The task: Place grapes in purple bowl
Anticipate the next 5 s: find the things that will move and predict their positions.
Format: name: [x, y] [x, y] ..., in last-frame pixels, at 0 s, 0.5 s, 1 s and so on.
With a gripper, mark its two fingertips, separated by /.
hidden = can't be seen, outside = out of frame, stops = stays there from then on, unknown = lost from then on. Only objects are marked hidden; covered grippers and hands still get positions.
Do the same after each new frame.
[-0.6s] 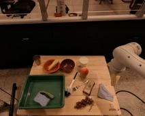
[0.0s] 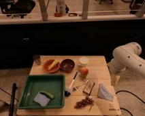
robot's right gripper: [113, 85]/[108, 67] [113, 85]/[108, 67] [113, 85]/[108, 68] [112, 87]/[107, 70] [112, 91]/[105, 74] [110, 94]/[102, 76] [110, 97]/[100, 80] [108, 99]/[97, 83] [106, 102]/[94, 86] [103, 104]/[90, 89] [102, 106]/[88, 92]

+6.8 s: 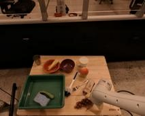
bunch of red grapes: [85, 103] [85, 103] [84, 104] [85, 100] [86, 97] [87, 93] [87, 90] [85, 87] [84, 84] [82, 81] [81, 78]
robot's right gripper: [100, 110]/[86, 98] [94, 110]/[80, 99] [91, 107]/[84, 101] [88, 101]/[87, 100] [89, 97]/[88, 96] [90, 92]/[89, 91] [89, 87]/[88, 86] [88, 82]/[87, 81] [87, 76]/[87, 76] [86, 72]/[85, 72] [85, 69]/[84, 68]

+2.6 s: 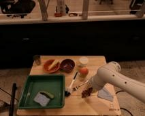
bunch of red grapes: [88, 92] [86, 89] [85, 86] [83, 84] [82, 81] [80, 78] [79, 75] [77, 72] [76, 69] [74, 66] [73, 64]
robot's right gripper: [90, 90]/[89, 90] [89, 86]/[88, 85] [88, 80]/[87, 79] [87, 75]/[86, 75] [86, 71]/[85, 71] [85, 68]/[84, 68] [83, 65]/[83, 64] [82, 63]/[81, 62] [80, 62]/[79, 61] [78, 61]/[77, 61] [76, 62]/[75, 61]

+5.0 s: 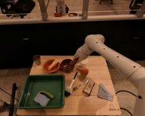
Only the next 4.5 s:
bunch of red grapes: [73, 64] [72, 64] [72, 64] [71, 64] [71, 64] [70, 64] [70, 64] [69, 65] stops
robot's right gripper: [76, 62]/[75, 61] [74, 62]/[73, 62] [73, 63]/[72, 62] [72, 63]/[72, 62] [72, 63]/[72, 62] [72, 63]/[72, 62] [73, 63]/[72, 62] [72, 62]/[72, 62] [70, 62]/[70, 61] [69, 62]/[69, 61]

